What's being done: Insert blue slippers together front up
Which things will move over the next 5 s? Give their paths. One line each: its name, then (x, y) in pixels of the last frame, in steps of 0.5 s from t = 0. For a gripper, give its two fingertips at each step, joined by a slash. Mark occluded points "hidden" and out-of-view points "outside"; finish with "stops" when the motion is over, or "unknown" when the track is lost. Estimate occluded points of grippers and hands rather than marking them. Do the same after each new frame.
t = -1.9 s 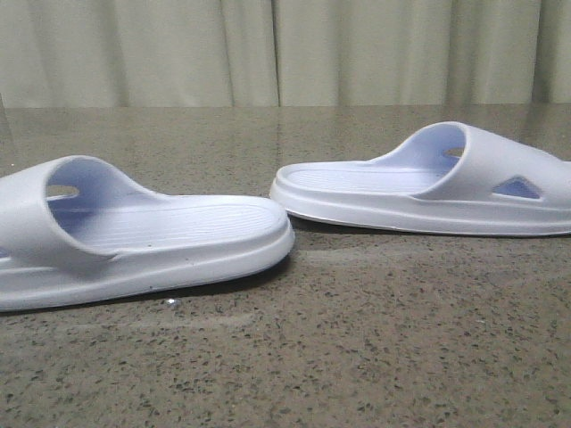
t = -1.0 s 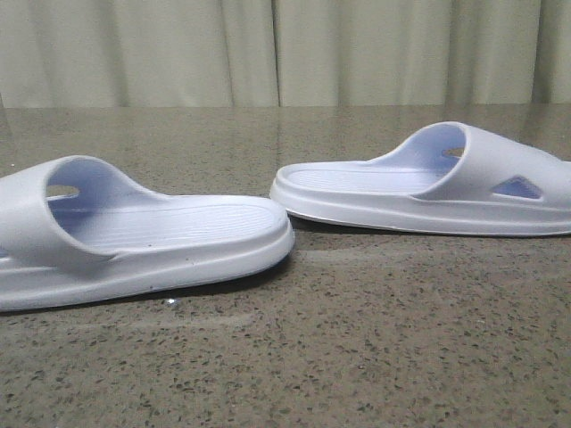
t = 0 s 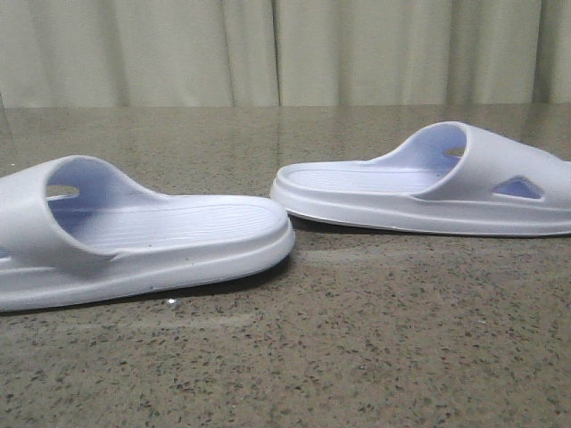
pale blue slipper: (125, 235) (125, 235) (125, 235) (125, 235) (125, 235) (125, 235) (125, 235) (128, 236) (133, 234) (143, 228) (176, 151)

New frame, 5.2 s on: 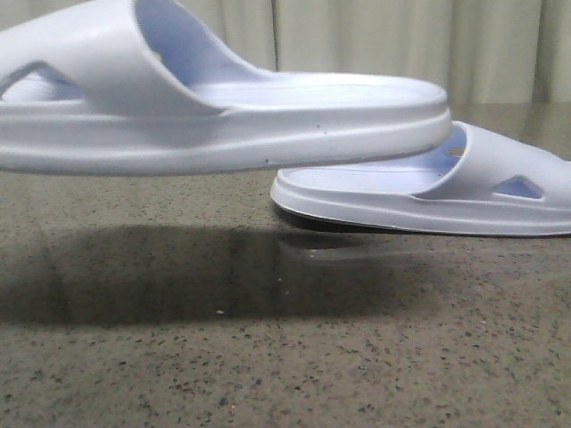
pale blue slipper: (194, 103) (183, 62) (183, 62) (181, 62) (180, 62) (178, 62) (178, 62) (178, 62) (178, 60) (180, 55) (187, 59)
pale blue slipper: (437, 187) (437, 187) (437, 187) (437, 187) (437, 187) (445, 164) (466, 107) (484, 57) hidden (333, 7) (346, 11)

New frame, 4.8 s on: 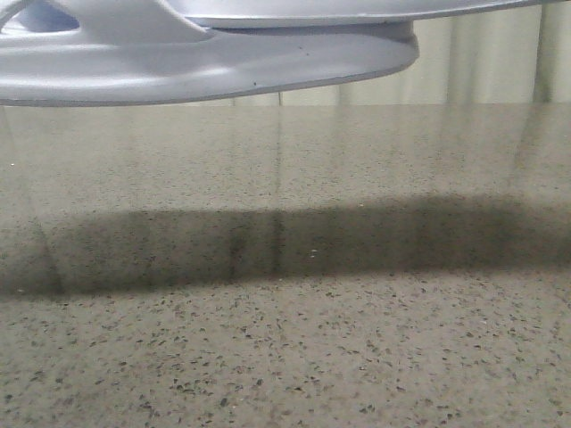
pale blue slipper: (181, 53) (195, 66) (200, 79) (194, 62) (191, 61) (187, 63) (184, 66) (180, 78) (174, 126) (168, 175) (174, 189)
pale blue slipper: (344, 9) (350, 13) (356, 19) (366, 13) (364, 11) (361, 15) (359, 18) (358, 33) (361, 88) (364, 143) (367, 148)
left gripper: outside outside outside outside outside outside outside outside outside (2, 100)/(0, 138) (20, 138)/(9, 174)

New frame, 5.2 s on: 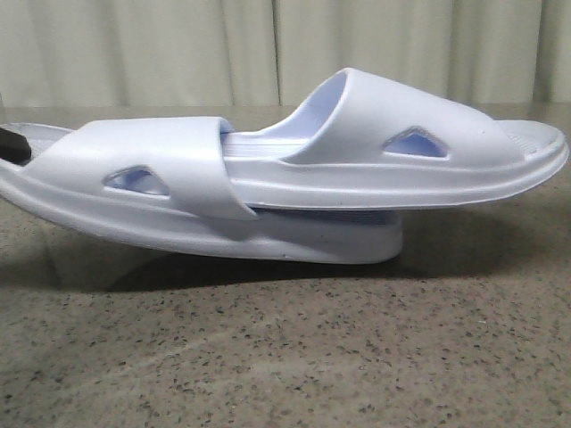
pale blue slipper: (175, 195) (173, 208) (173, 219) (173, 224) stops
pale blue slipper: (368, 152) (357, 160) (349, 160) stops
left gripper: (26, 152)/(13, 187) (29, 130)/(11, 221) outside outside outside outside outside outside outside outside outside

